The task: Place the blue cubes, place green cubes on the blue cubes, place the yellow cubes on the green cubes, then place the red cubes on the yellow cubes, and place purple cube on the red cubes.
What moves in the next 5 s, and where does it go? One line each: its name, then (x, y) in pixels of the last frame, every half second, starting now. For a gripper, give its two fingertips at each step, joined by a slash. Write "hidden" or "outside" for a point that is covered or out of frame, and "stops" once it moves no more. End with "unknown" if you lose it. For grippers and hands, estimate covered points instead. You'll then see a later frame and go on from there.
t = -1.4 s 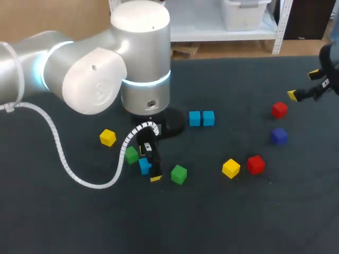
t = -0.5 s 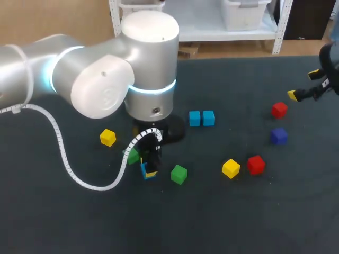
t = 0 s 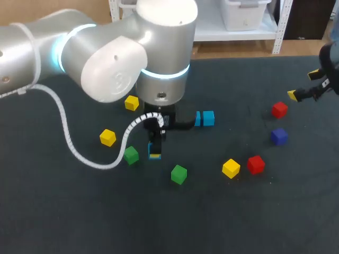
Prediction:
blue cube: (155, 151) (163, 142) (171, 132) (178, 123) (180, 121) stops
robot's left gripper: (154, 145)/(155, 154) (166, 128)/(165, 136) (176, 121)/(176, 129) (178, 118)/(178, 126) (180, 116)/(181, 123) (181, 116)/(181, 123) (181, 115)/(181, 122) (180, 113)/(181, 120) (181, 114)/(181, 121) (182, 112)/(182, 127) (176, 101)/(177, 121)

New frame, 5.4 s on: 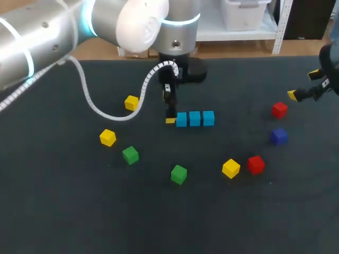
robot's left gripper: (168, 99)/(171, 120) (149, 105)/(156, 128) (139, 120)/(147, 145) (130, 139)/(140, 164) (131, 146)/(143, 171) (129, 146)/(143, 169) (133, 145)/(146, 168) (129, 137)/(143, 162) (126, 143)/(143, 164) (131, 142)/(149, 163) (139, 129)/(146, 155)

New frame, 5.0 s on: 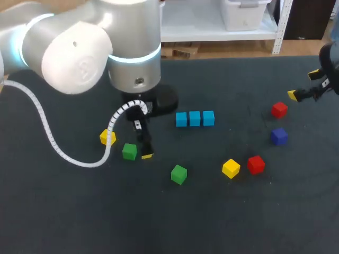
green cube: (130, 152) (130, 152) (130, 152) (130, 152) (130, 152) (130, 152) (131, 153) (138, 148) (147, 139) (156, 130) (165, 120)
robot's left gripper: (139, 129)/(146, 155) (134, 128)/(141, 154) (129, 145)/(137, 172) (130, 144)/(138, 168) (126, 137)/(133, 162) (127, 141)/(130, 163) (128, 145)/(129, 160) (130, 149)/(132, 156) (136, 137)/(137, 145) (152, 127)/(152, 136) (166, 115)/(165, 123)

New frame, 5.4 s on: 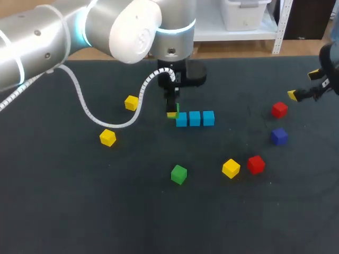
green cube: (173, 111) (179, 108) (184, 107) (186, 106) (186, 107) (186, 108) (187, 108) (186, 110) stops
robot's left gripper: (171, 106)/(171, 114) (178, 105)/(178, 112) (181, 103)/(182, 109) (182, 103)/(183, 110) (184, 104)/(185, 110) (183, 105)/(184, 111) (185, 104)/(185, 111) (183, 106)/(184, 113) (184, 108)/(184, 115) (184, 104)/(186, 121) (184, 103)/(186, 119)

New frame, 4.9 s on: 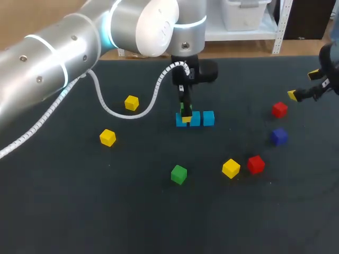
robot's left gripper: (184, 102)/(186, 120) (185, 107)/(186, 114) (186, 108)/(187, 115) (186, 107)/(187, 116) (185, 107)/(186, 115) (185, 105)/(187, 117) (180, 94)/(185, 113) (172, 98)/(181, 119) (169, 114)/(184, 134) (167, 138)/(185, 159) (165, 146)/(183, 167)

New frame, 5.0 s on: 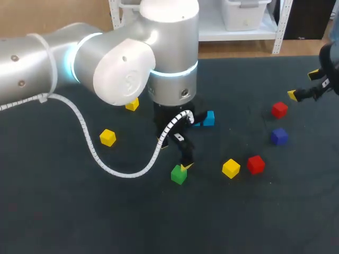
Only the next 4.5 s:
green cube: (179, 175) (176, 173) (173, 171) (171, 169) (171, 169) (171, 169) (172, 169) (175, 164) (182, 158) (195, 150)
robot's left gripper: (165, 146)/(183, 167) (166, 154)/(183, 174) (175, 160)/(182, 169) (177, 159)/(180, 163) (167, 154)/(181, 174) (160, 158)/(176, 180) (166, 163)/(174, 173) (169, 160)/(176, 170) (179, 151)/(185, 161) (193, 143)/(198, 153)

